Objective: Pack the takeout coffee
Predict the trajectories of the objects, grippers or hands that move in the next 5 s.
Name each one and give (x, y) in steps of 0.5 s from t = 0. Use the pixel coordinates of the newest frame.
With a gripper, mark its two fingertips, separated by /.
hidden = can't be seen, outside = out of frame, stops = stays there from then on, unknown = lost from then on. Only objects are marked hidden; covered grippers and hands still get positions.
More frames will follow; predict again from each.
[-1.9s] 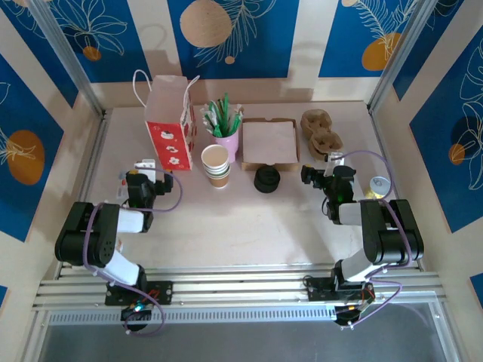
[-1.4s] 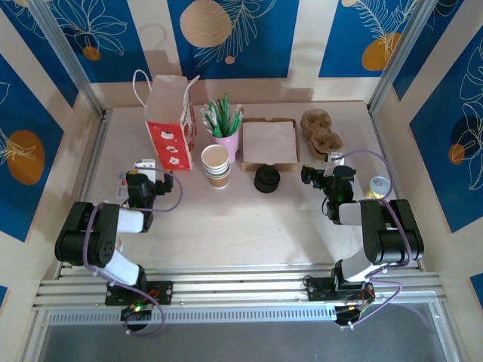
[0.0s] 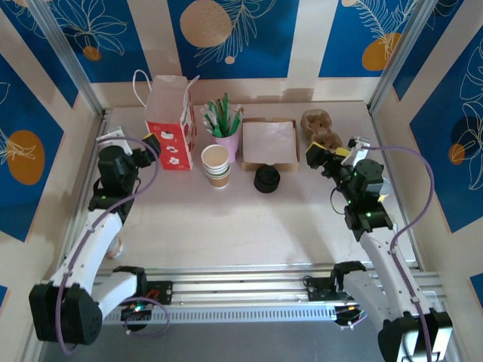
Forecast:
dark paper coffee cup: (217, 162) (217, 162) (217, 162) (217, 162) (217, 162) (217, 162) (215, 163) (216, 163) (218, 161) (219, 161) (217, 145)
robot's left gripper: (123, 146)/(150, 137) (157, 152)/(180, 146) (185, 163)/(206, 161) (192, 158)/(208, 157) (200, 156)/(207, 156) (202, 157)/(206, 157) (204, 156)/(204, 156) (204, 158)/(204, 158) (204, 155)/(205, 155) (205, 159)/(205, 158) (201, 142)/(202, 141)
robot's right gripper: (313, 144)/(337, 150) (277, 181)/(302, 179) (272, 200)/(300, 194) (269, 213)/(295, 203) (270, 219)/(296, 208) (270, 221)/(296, 209) (269, 222)/(295, 209) (259, 222)/(284, 207) (240, 218)/(263, 200) (225, 199)/(247, 187) (224, 197)/(245, 187)

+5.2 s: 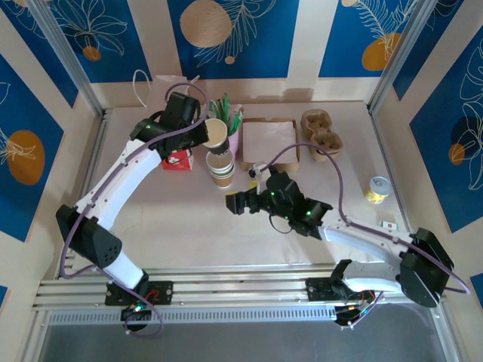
dark paper coffee cup: (216, 137) (208, 155) (225, 209) (234, 225) stops
robot's left gripper: (200, 134)/(200, 134) (193, 150)/(193, 150) (212, 205)/(213, 205) (223, 214)/(224, 214) (224, 216)/(225, 217) (219, 204)/(235, 209) (179, 161)/(209, 172) (156, 172)/(187, 178) (151, 168)/(182, 172) stops
robot's right gripper: (228, 195)/(250, 184) (268, 179)/(292, 179) (280, 189)/(305, 193) (283, 192)/(308, 197) (283, 193)/(308, 197) (282, 194)/(307, 199) (272, 189)/(297, 192) (266, 181)/(291, 184) (261, 175)/(285, 176) (256, 178)/(280, 176) (259, 180)/(281, 178)

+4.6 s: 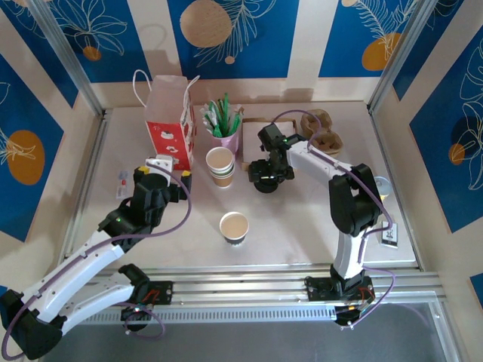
robot's left gripper: (151, 168)/(183, 172) (151, 168)/(183, 172) (151, 168)/(183, 172) (151, 168)/(183, 172) (151, 168)/(183, 172) (151, 168)/(183, 172) (151, 168)/(183, 172) (154, 169)/(186, 174) (166, 171)/(196, 179) (194, 161)/(223, 164) (221, 165)/(248, 159)
robot's right gripper: (256, 179)/(280, 176) (259, 180)/(281, 177) (259, 178)/(278, 176) (260, 177)/(277, 175) (258, 177)/(277, 175) (259, 176)/(275, 174) (259, 174)/(276, 172) (262, 180)/(278, 178) (263, 173)/(278, 175) (266, 172)/(279, 175) (267, 172)/(280, 176)

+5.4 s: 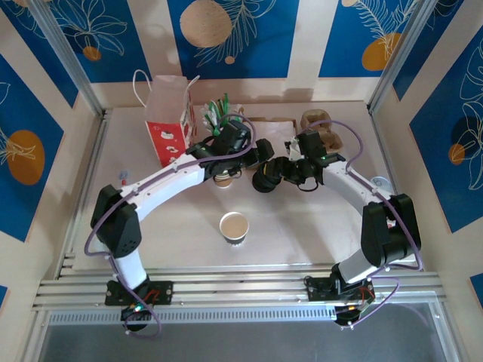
black cup lid: (269, 173) (270, 173) (270, 174) (270, 175) (269, 176) (262, 183) (249, 204) (238, 221) (234, 226) stops
black cup lid: (269, 175) (269, 176) (269, 177) (269, 182) (268, 189) (268, 191) hidden hidden (268, 191) stops
robot's left gripper: (245, 164)/(269, 153) (256, 166)/(275, 149) (258, 172)/(275, 153) (258, 174)/(275, 155) (254, 157)/(272, 139) (206, 124)/(233, 114) (143, 164)/(176, 165) (134, 171)/(167, 173) stops
robot's right gripper: (267, 172)/(280, 175) (268, 173)/(280, 177) (268, 174)/(280, 177) (269, 175)/(281, 178) (269, 174)/(281, 178) (267, 182)/(281, 183) (249, 212)/(263, 204) (235, 225)/(249, 215) (231, 230)/(246, 219) stops

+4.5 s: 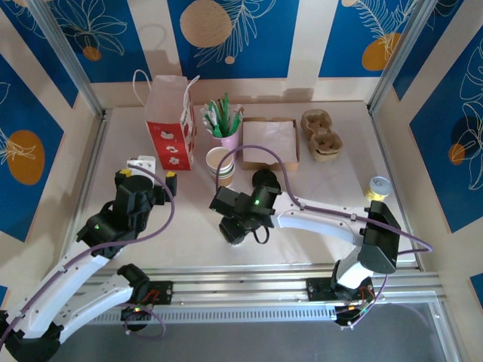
dark paper coffee cup: (234, 229) (234, 230) (234, 230) (235, 231) (234, 230) (234, 230) (236, 228) (249, 222) (282, 207) (330, 186) (334, 183)
black cup lid: (233, 228) (233, 228) (233, 228) (232, 228) (232, 228) (232, 227) (234, 225) (248, 218) (283, 201) (334, 179) (338, 175)
robot's right gripper: (231, 230)/(245, 220) (229, 231)/(243, 220) (228, 231)/(243, 220) (230, 232)/(245, 221) (231, 232)/(247, 221) (229, 231)/(246, 222) (228, 229)/(245, 221) (240, 224)/(257, 217) (277, 204)/(296, 201) (328, 180)/(345, 186) (337, 169)/(353, 176)

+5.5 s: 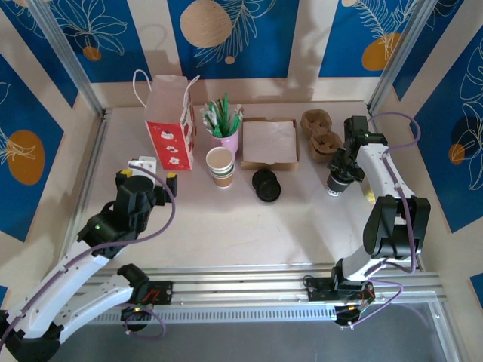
robot's right gripper: (337, 169)/(354, 176) (335, 168)/(355, 176) (333, 152)/(355, 160) (312, 144)/(329, 156) (315, 145)/(326, 156) (321, 145)/(329, 156) (319, 144)/(326, 155) stops

